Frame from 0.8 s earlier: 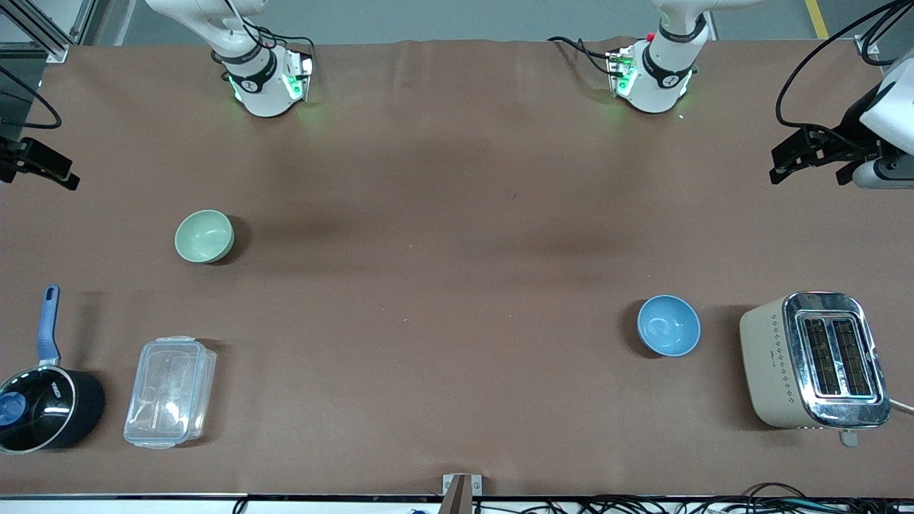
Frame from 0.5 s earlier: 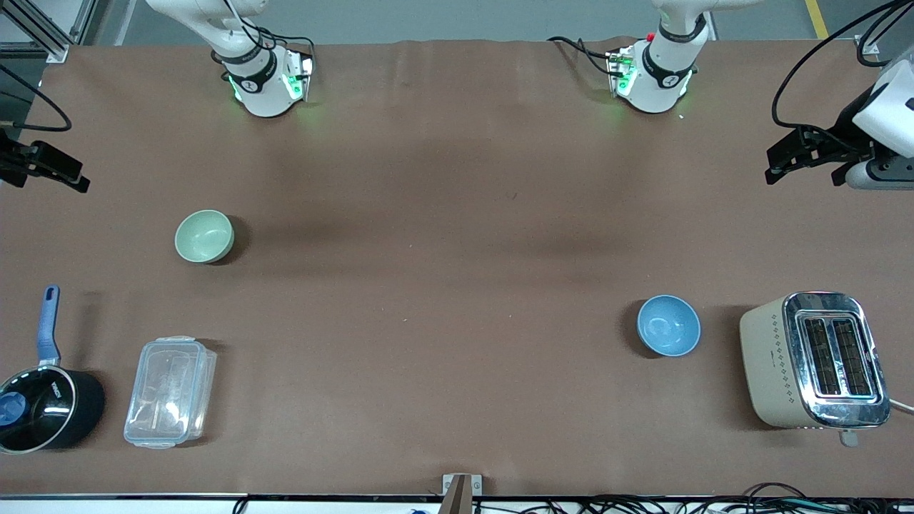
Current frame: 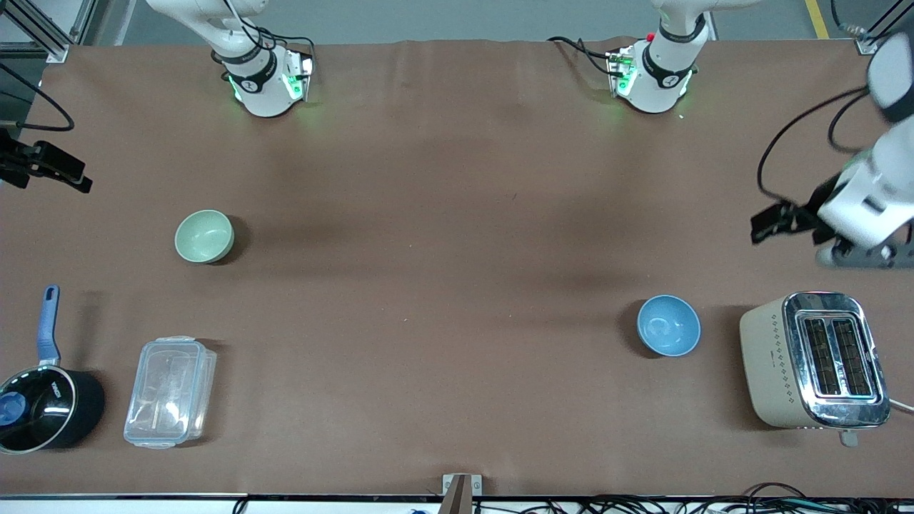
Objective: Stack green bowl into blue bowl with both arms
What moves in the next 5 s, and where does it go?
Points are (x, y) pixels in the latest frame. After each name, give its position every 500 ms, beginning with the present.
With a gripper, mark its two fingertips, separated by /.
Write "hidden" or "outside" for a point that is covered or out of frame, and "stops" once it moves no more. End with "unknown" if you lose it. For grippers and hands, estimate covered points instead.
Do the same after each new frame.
green bowl: (204, 237) (204, 237) (204, 237) (204, 237) (204, 237) (204, 237) (208, 237) (206, 239) (245, 241) (321, 239) (371, 238)
blue bowl: (668, 326) (668, 326) (668, 326) (662, 326) (607, 314) (511, 280) (439, 252) (430, 246) stops
robot's left gripper: (756, 240)/(812, 241) (707, 308)/(752, 309) (685, 331)/(721, 331) (688, 330)/(695, 330) (637, 317)/(639, 317) (529, 278)/(531, 278) (462, 249)/(464, 248) (445, 247)/(456, 246) (525, 290)/(569, 280) (682, 274)/(739, 266) (744, 219)/(808, 217)
robot's right gripper: (29, 183)/(88, 187) (29, 185)/(88, 187) (34, 200)/(80, 202) (90, 222)/(126, 223) (138, 239)/(167, 239) (167, 240)/(189, 240) (185, 237)/(188, 237) (182, 240)/(184, 240) (216, 241)/(217, 241) (304, 233)/(305, 234) (350, 226)/(352, 226)

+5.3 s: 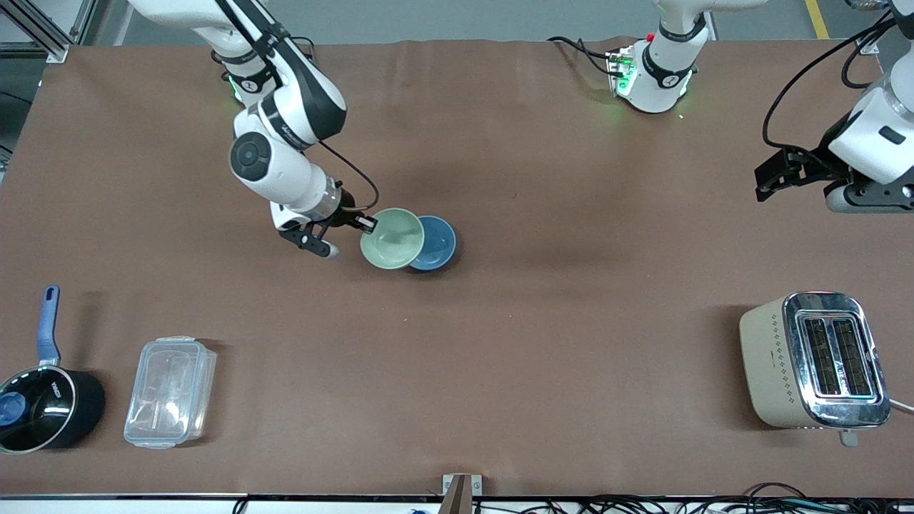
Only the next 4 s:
green bowl: (391, 238) (409, 238) (424, 236) stops
robot's right gripper: (370, 228)/(371, 229) (390, 230)/(392, 231) (400, 225)/(401, 226) (403, 228)/(404, 228) (389, 229)/(409, 236) (283, 230)/(324, 241) (140, 214)/(189, 219) (26, 171)/(85, 179) (31, 169)/(91, 175)

